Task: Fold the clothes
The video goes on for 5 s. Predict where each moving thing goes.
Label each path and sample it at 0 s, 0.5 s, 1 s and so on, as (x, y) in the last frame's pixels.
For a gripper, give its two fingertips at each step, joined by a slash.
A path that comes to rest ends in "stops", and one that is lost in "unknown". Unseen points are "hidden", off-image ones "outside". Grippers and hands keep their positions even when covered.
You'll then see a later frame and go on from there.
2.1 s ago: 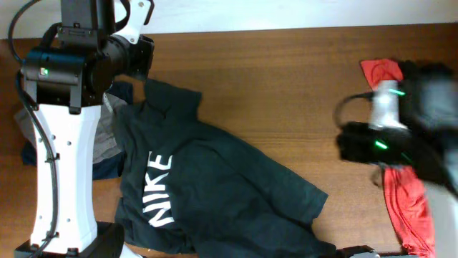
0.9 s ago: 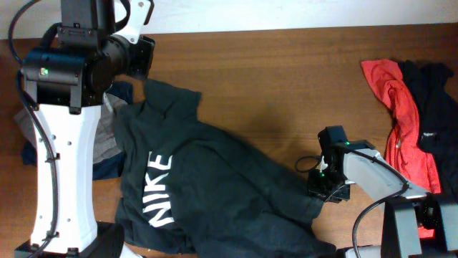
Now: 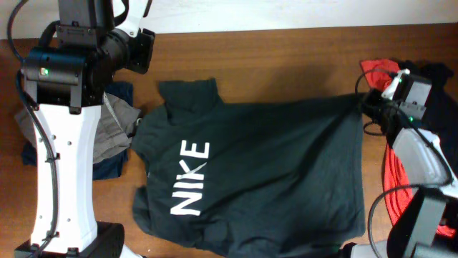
dark green NIKE T-shirt: (252, 172) (253, 172) (253, 172) (254, 170) (254, 162) (250, 153) (249, 150) (248, 147) (250, 143) (260, 138) (260, 138)
robot's left gripper: (126, 32)/(149, 40) (150, 46)/(171, 53) (190, 83)/(190, 83) (200, 98)/(200, 98) (195, 64)/(195, 64) (141, 42)/(161, 37) (135, 65)/(138, 64) (97, 33)/(104, 31) (93, 31)/(110, 30) (94, 41)/(120, 39) (85, 48)/(96, 47)
robot's right gripper: (366, 96)/(367, 96) (359, 90)/(372, 99) (363, 107)/(374, 117) (342, 108)/(353, 116) (342, 108)/(353, 116) (332, 110)/(348, 117) (331, 120)/(348, 128) (327, 136)/(327, 136) (328, 97)/(328, 97) (361, 86)/(371, 92) (377, 49)/(391, 56)

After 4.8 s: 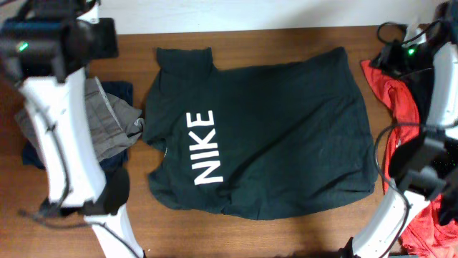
dark green NIKE T-shirt: (260, 138) (260, 138) (260, 138) (258, 134) (255, 128) stops
robot's left gripper: (85, 39)/(107, 38) (146, 71)/(146, 71) (173, 93)/(173, 93) (169, 74)/(169, 74) (158, 61)/(171, 61) (102, 33)/(139, 36) outside/(53, 70) (87, 161)/(123, 149) (145, 189)/(163, 181) (156, 186)/(164, 182) (162, 184)/(162, 184)
robot's right gripper: (370, 63)/(382, 70) (371, 47)/(388, 51) (353, 57)/(359, 58) (355, 58)/(360, 59) (350, 61)/(365, 64) (355, 73)/(375, 77) (385, 119)/(419, 124) (345, 121)/(375, 130) (319, 160)/(343, 169) stops

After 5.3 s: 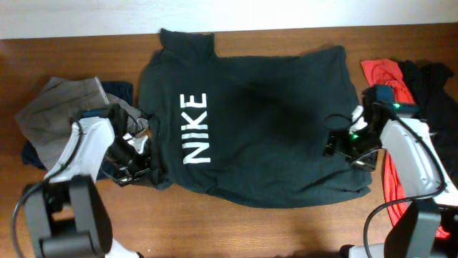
dark green NIKE T-shirt: (253, 125) (250, 128) (247, 131) (245, 135) (245, 137) stops
robot's left gripper: (155, 185)/(155, 185) (134, 190)/(134, 190) (124, 188)/(124, 188) (114, 190)/(114, 190) (108, 182)/(124, 175) (175, 178)/(194, 184) (188, 203)/(209, 210) (193, 215)/(193, 215) (184, 204)/(202, 210) (196, 202)/(198, 203) (194, 190)/(194, 190)
robot's right gripper: (325, 153)/(350, 164) (335, 162)/(360, 175) (342, 185)/(352, 193) (358, 194)/(359, 195) (356, 176)/(372, 189) (356, 169)/(374, 185) (355, 170)/(373, 186) (352, 172)/(372, 190) (344, 168)/(364, 184) stops

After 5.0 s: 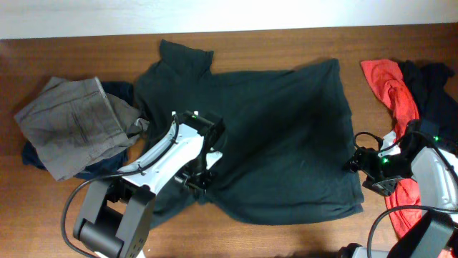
dark green NIKE T-shirt: (246, 140) (249, 136) (249, 136) (249, 137) (249, 138) (249, 138) (250, 135) (252, 131) stops
robot's left gripper: (194, 194)/(194, 194) (191, 154)/(199, 158) (174, 173)/(203, 185) (181, 201)/(181, 201) (173, 171)/(173, 171) (179, 190)/(179, 190) (178, 139)/(178, 139) (161, 138)/(179, 143) (183, 159)/(194, 162) (168, 163)/(168, 163) (131, 130)/(141, 130)

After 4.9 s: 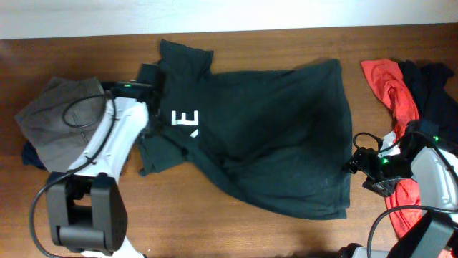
robot's left gripper: (139, 132)/(140, 132) (143, 153)/(162, 155) (166, 177)/(178, 177) (149, 167)/(164, 165) (160, 171)/(163, 170) (154, 172)/(167, 169) (154, 176)/(169, 174) (160, 179)/(160, 179) (148, 189)/(148, 189) (138, 198)/(138, 198) (141, 201)/(141, 201)
robot's right gripper: (343, 168)/(363, 184) (343, 168)/(363, 184) (343, 168)/(363, 184) (343, 168)/(363, 184) (343, 168)/(363, 184) (343, 168)/(363, 184) (343, 168)/(363, 184) (343, 168)/(363, 184) (353, 171)/(372, 191) (358, 179)/(377, 199) (342, 187)/(360, 209)

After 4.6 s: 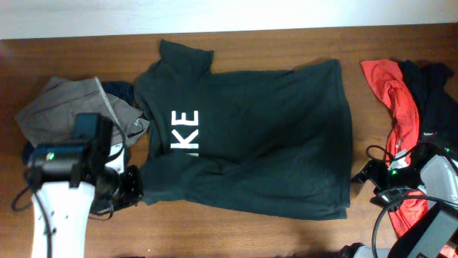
dark green NIKE T-shirt: (248, 138) (248, 138) (249, 143) (250, 145) (250, 145) (250, 145) (253, 146) (259, 144) stops
robot's left gripper: (135, 199)/(135, 199) (141, 201)/(141, 201) (141, 201)/(141, 201) (141, 201)/(141, 201) (141, 201)/(141, 201) (141, 200)/(141, 200) (141, 199)/(141, 199) (139, 193)/(139, 193) (138, 187)/(138, 187) stops
robot's right gripper: (353, 180)/(372, 200) (341, 189)/(358, 210) (376, 194)/(376, 194) (379, 188)/(383, 193) (356, 194)/(373, 217) (360, 210)/(369, 224) (372, 210)/(374, 212) (391, 190)/(395, 194) (370, 194)/(378, 205) (373, 211)/(380, 226) (367, 215)/(374, 232)

